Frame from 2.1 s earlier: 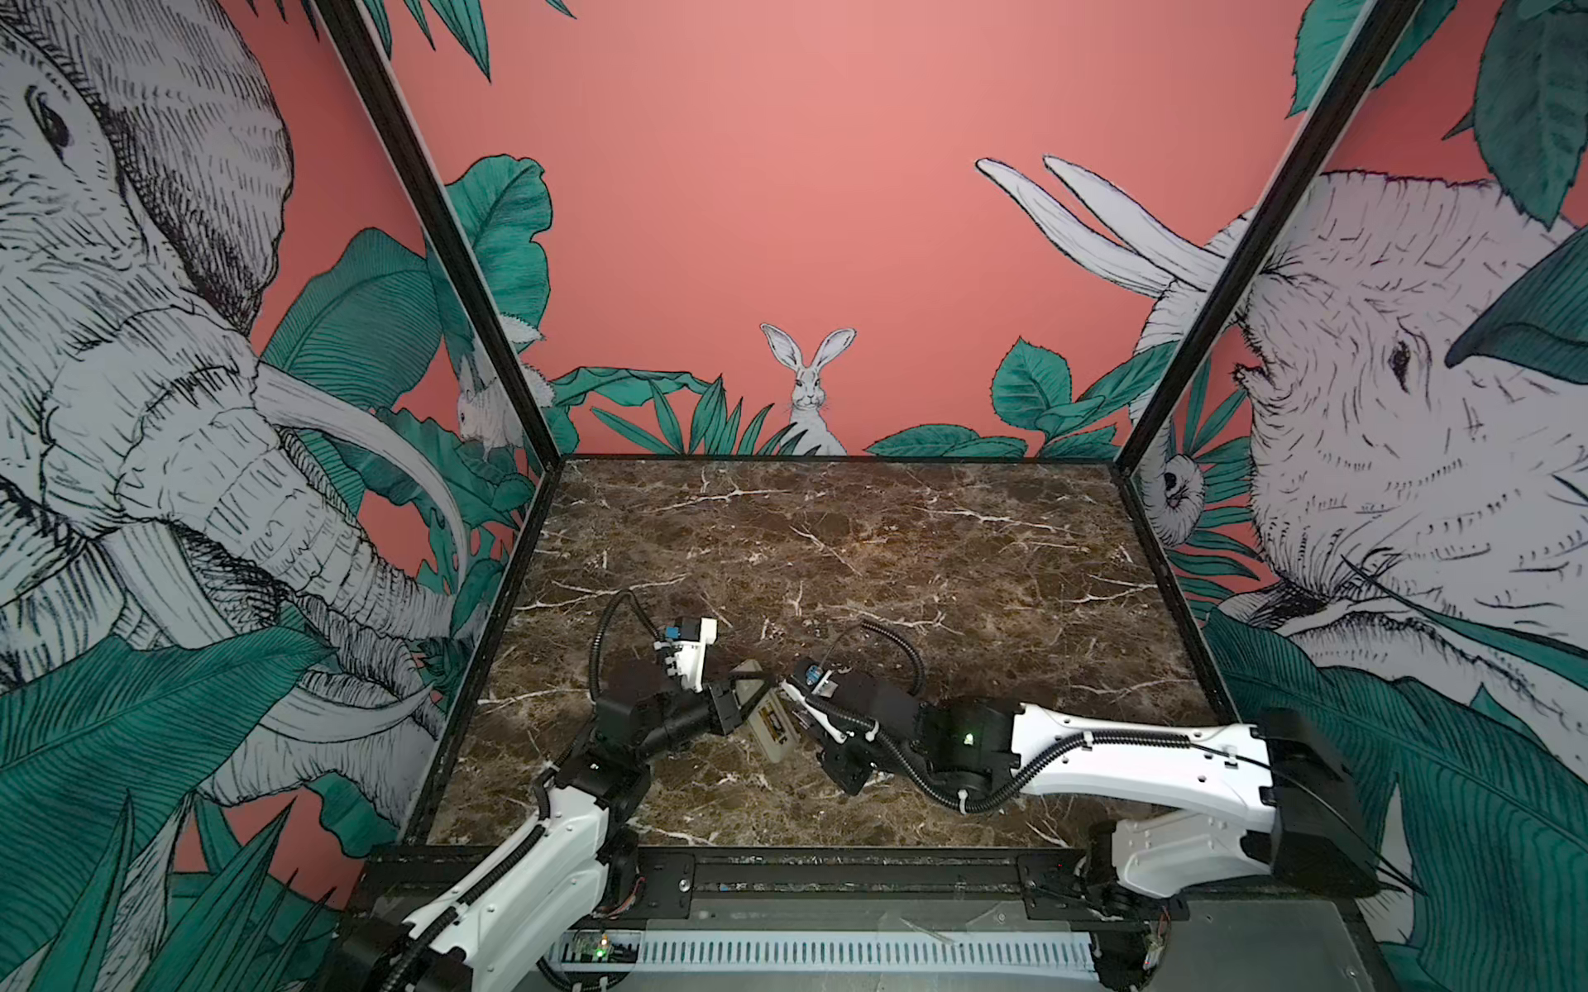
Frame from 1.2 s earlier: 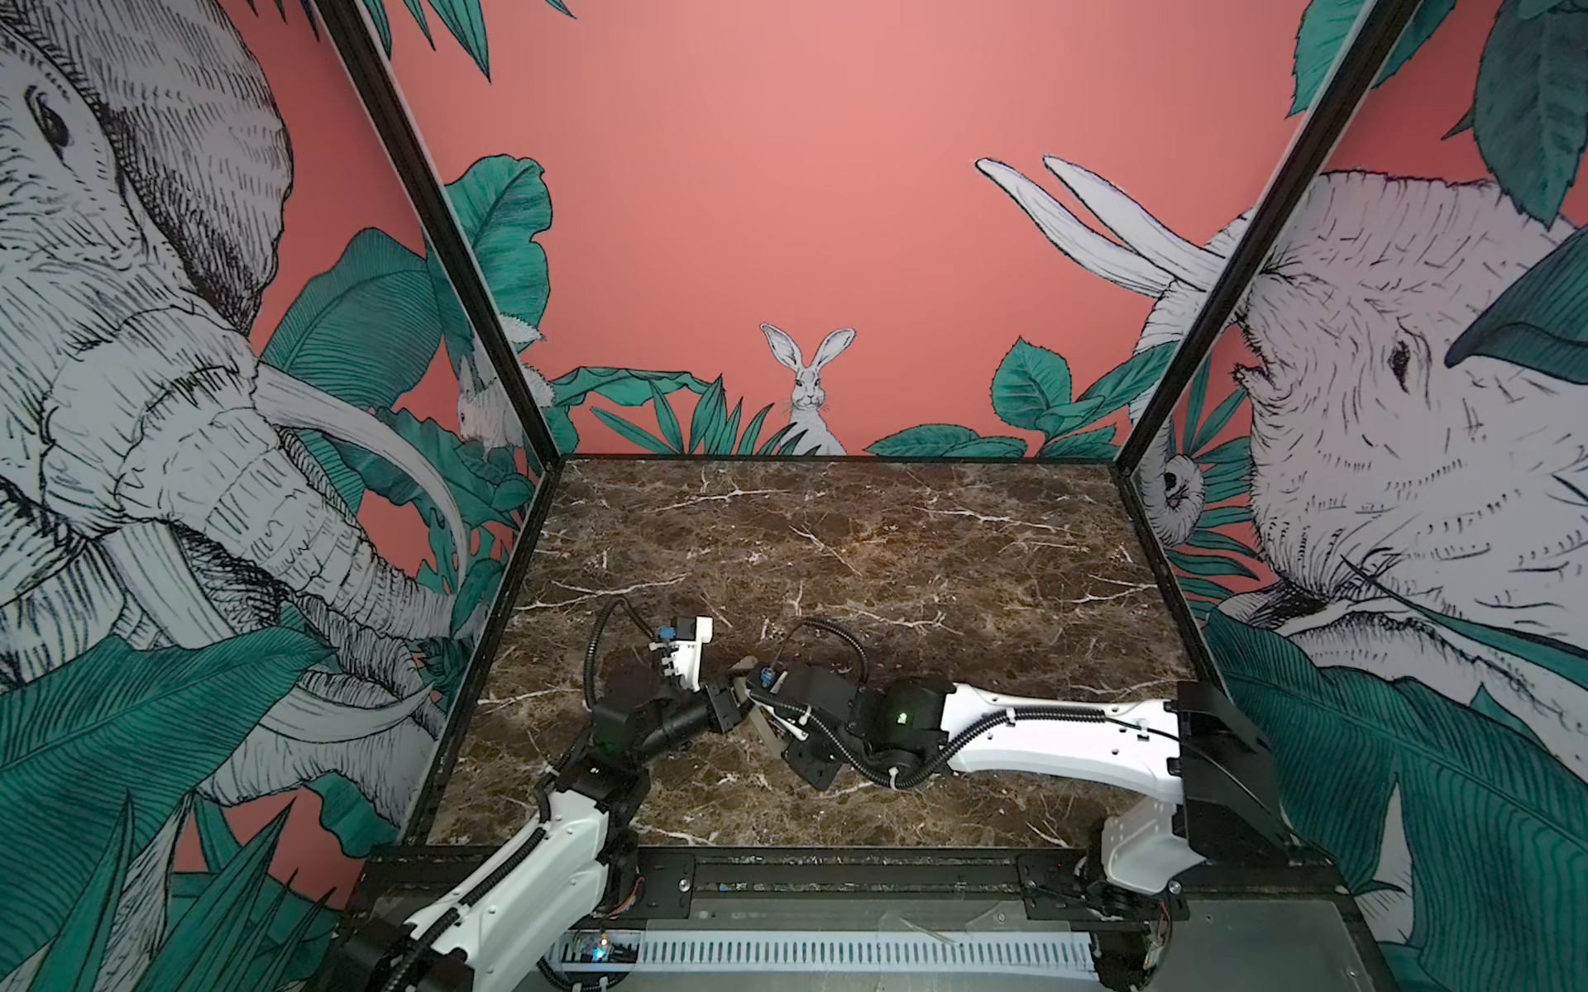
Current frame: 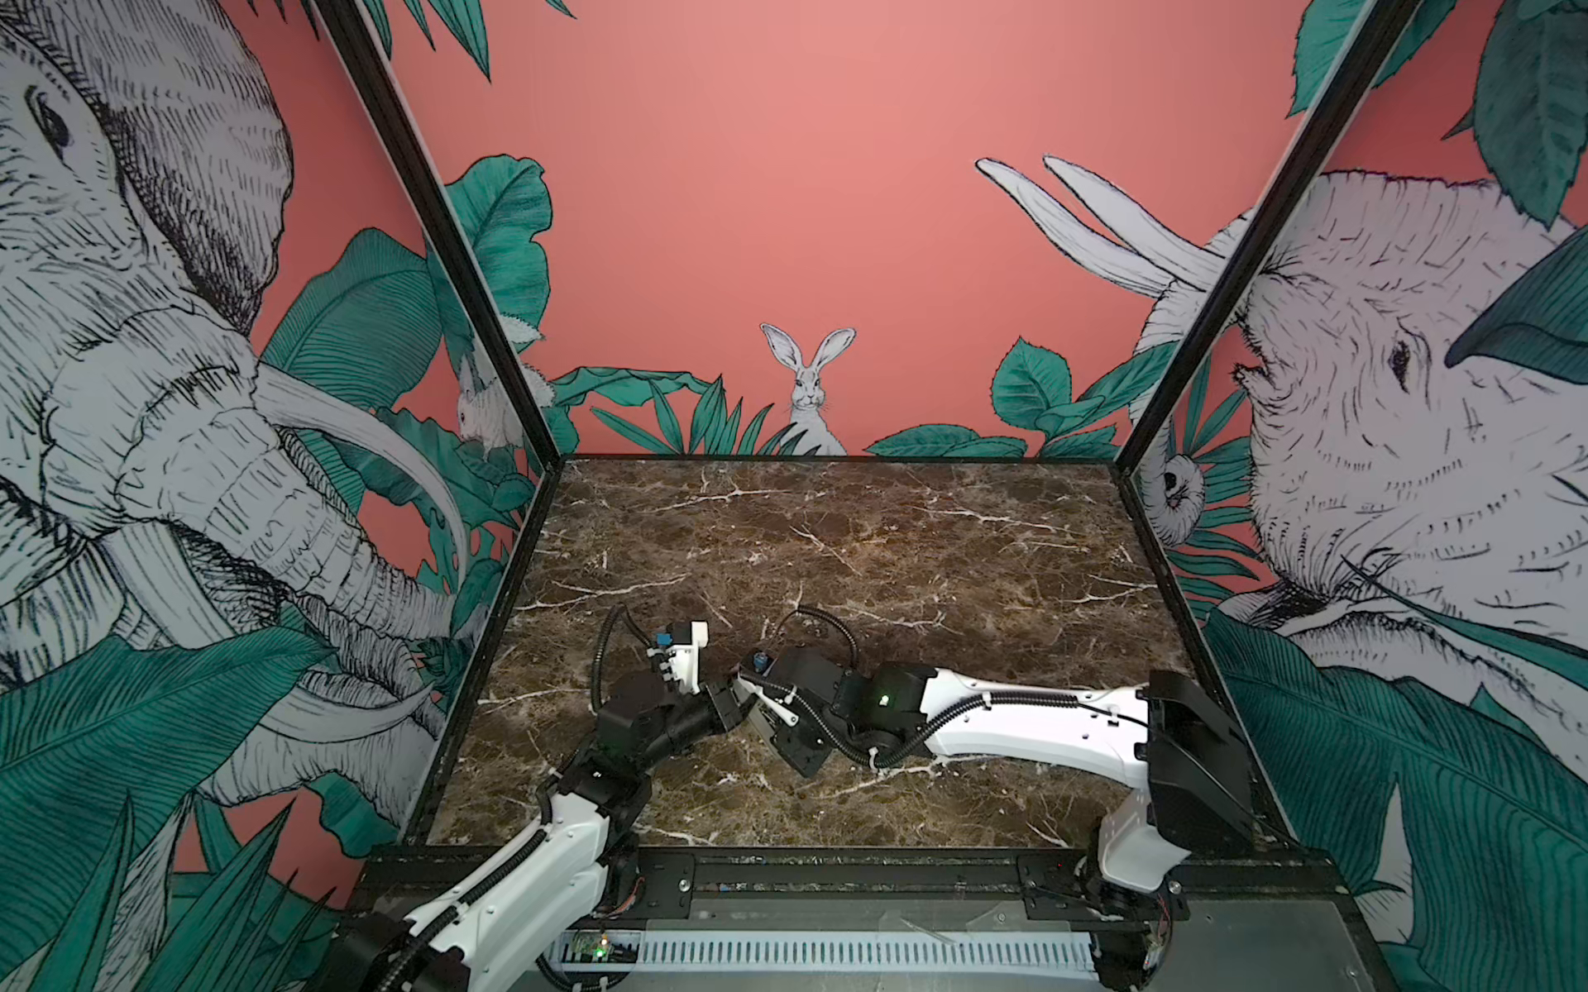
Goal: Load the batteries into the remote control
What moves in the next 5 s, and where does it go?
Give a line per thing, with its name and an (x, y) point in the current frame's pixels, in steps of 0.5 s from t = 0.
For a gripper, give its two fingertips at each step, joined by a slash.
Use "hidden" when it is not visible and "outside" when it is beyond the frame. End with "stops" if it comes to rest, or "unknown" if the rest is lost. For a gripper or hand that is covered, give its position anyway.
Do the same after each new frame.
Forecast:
beige remote control: (767, 712) (772, 714) (777, 718) (785, 723) (789, 731) stops
robot's left gripper: (766, 677)/(772, 675) (774, 682)/(779, 679) (785, 679)/(788, 676) (797, 685)/(800, 683) (802, 693)/(804, 691) stops
robot's right gripper: (779, 732)/(781, 730) (773, 730)/(790, 711) (778, 750)/(800, 712) (829, 779)/(834, 733) (813, 775)/(812, 751) (798, 777)/(796, 755) (798, 771)/(797, 756) (797, 766)/(796, 752) (802, 755)/(802, 743) (804, 779)/(803, 751) (804, 787)/(801, 762)

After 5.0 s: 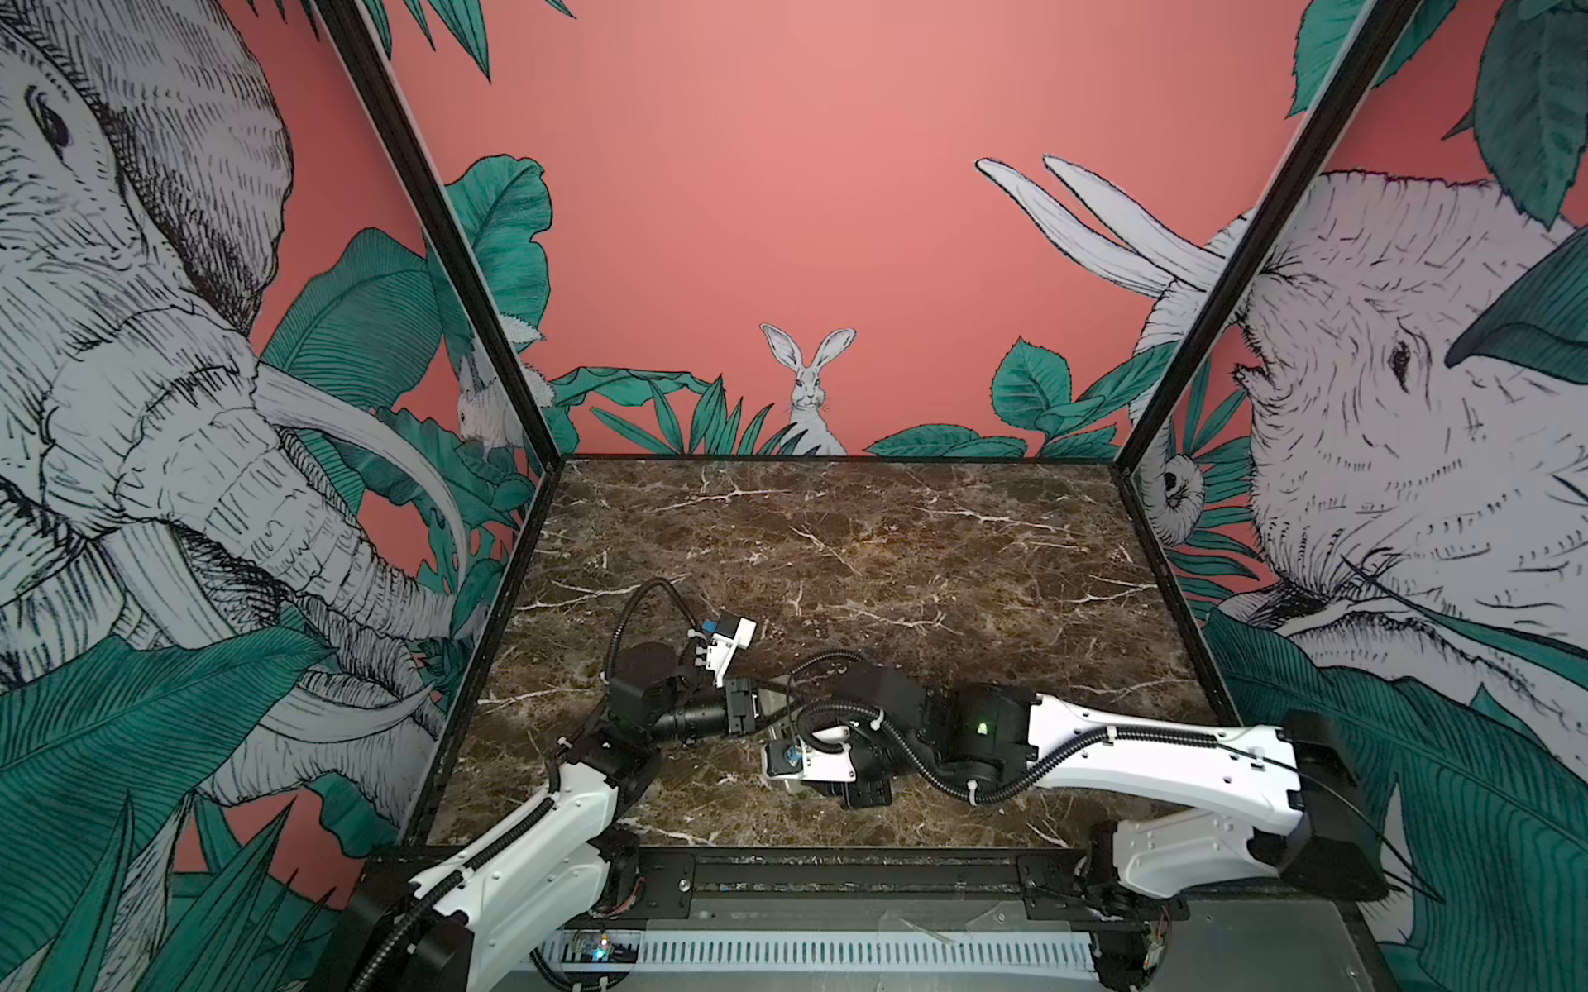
robot's right gripper: (803, 786)/(801, 762) (798, 779)/(797, 764) (795, 773)/(794, 763) (792, 768)/(792, 759) (788, 762)/(788, 757) (782, 752)/(782, 751) (822, 755)/(829, 722) (917, 725)/(959, 687) (984, 713)/(1050, 711) (992, 720)/(1053, 737) (979, 702)/(1034, 718)

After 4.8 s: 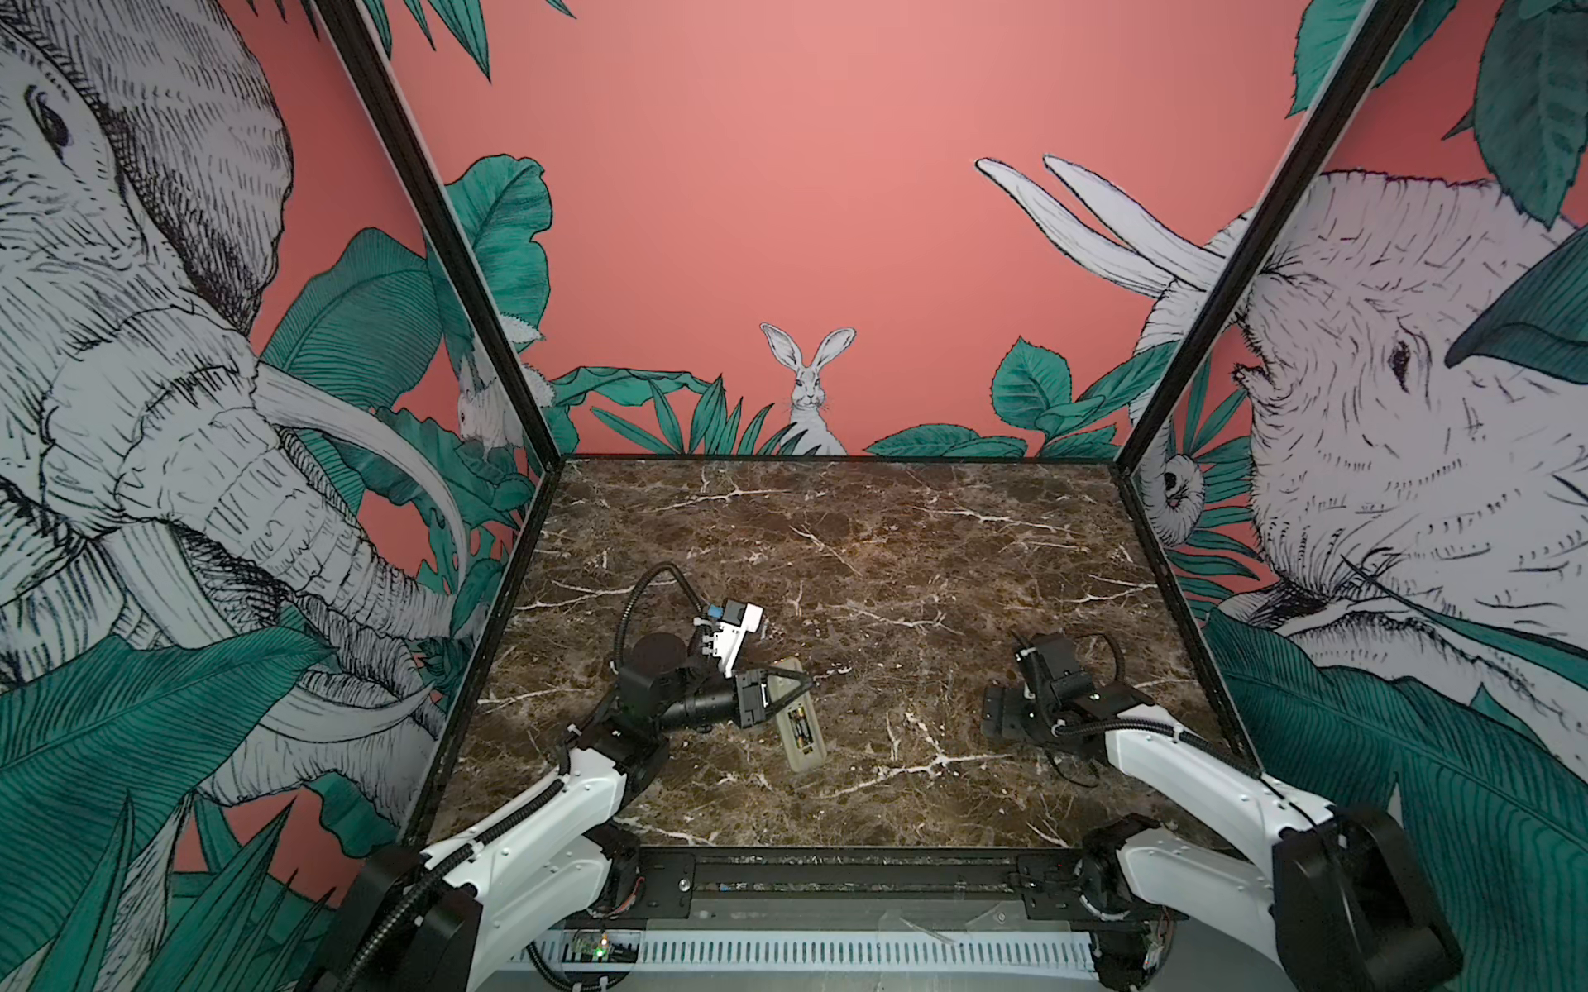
robot's right gripper: (986, 712)/(1046, 728) (960, 692)/(1011, 707) (967, 711)/(1025, 728) (988, 708)/(1045, 726) (998, 713)/(1057, 739) (976, 683)/(1028, 706) (980, 691)/(1034, 705) (987, 718)/(1037, 731) (974, 717)/(1015, 727) (966, 741)/(1014, 750) (965, 745)/(1009, 751)

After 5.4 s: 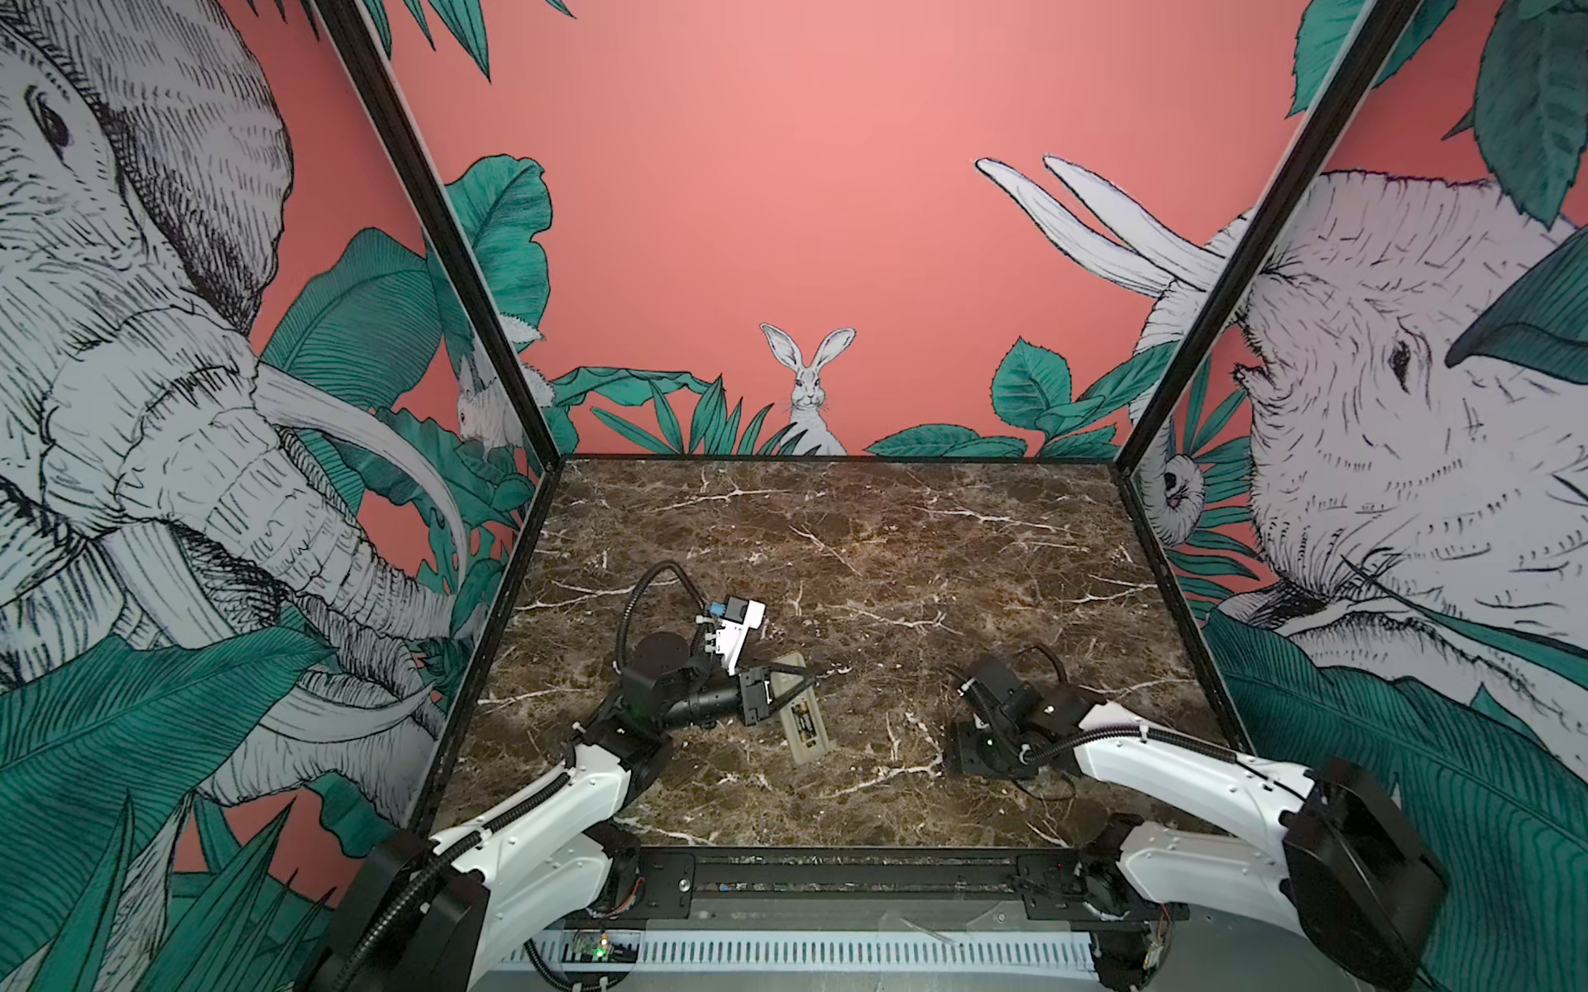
robot's right gripper: (946, 759)/(989, 763) (953, 760)/(996, 767) (950, 753)/(993, 759) (923, 740)/(966, 740) (917, 723)/(960, 721) (926, 727)/(963, 726) (943, 759)/(974, 757) stops

